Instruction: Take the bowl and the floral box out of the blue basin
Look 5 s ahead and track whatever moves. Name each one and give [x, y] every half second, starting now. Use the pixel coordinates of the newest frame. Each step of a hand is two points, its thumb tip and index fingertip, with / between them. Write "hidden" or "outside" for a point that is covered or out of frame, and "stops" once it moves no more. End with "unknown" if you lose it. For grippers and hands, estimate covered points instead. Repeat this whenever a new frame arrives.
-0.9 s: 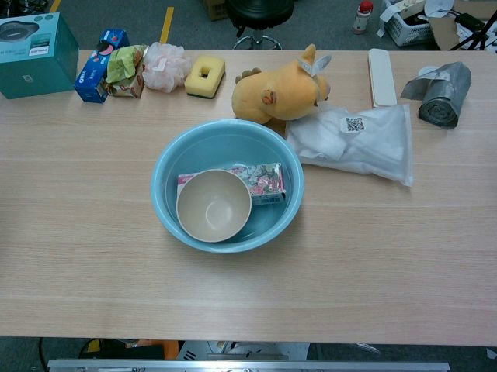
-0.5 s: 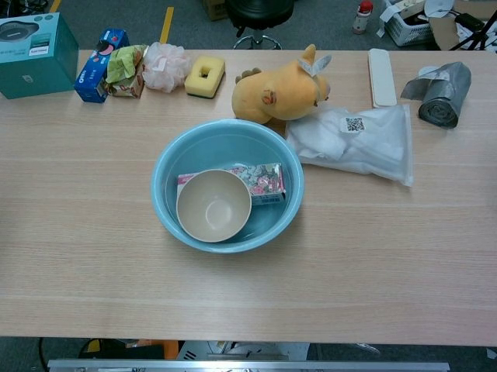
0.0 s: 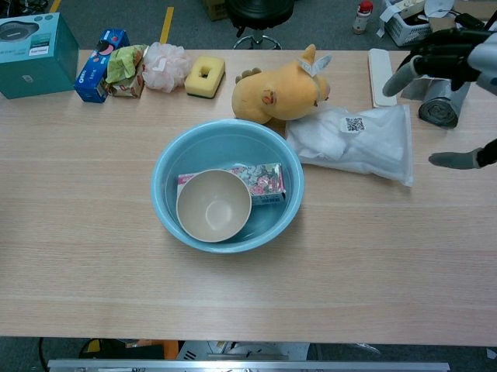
beige bowl: [214, 205] [214, 205] [213, 206] [210, 205] [202, 200] [215, 186] [282, 137] [330, 119] [342, 151] [351, 175] [353, 184]
five-fingered robot hand: [430, 159]/[385, 94] [305, 193]/[270, 167] [261, 210]/[232, 193] [252, 212]/[227, 198] [247, 209]/[228, 199] [258, 199]/[244, 191] [317, 156]/[311, 148] [360, 140]/[354, 127] [380, 169]/[336, 132] [370, 182]/[303, 127] [318, 184]/[255, 132]

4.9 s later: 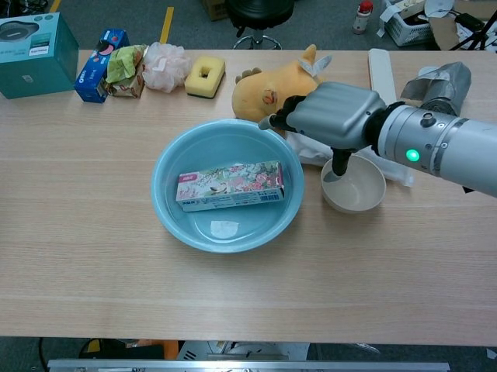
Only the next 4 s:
floral box: [230, 186] [231, 188] [233, 194] [228, 178] [274, 128] [319, 113] [300, 126] stops
five-fingered robot hand: [324, 180]/[259, 126] [294, 199]/[237, 153] [275, 206]/[227, 170] [261, 190]/[220, 157] [303, 146]/[268, 107] [345, 131]/[315, 92] [332, 139]/[285, 87] [381, 100]/[339, 30] outside

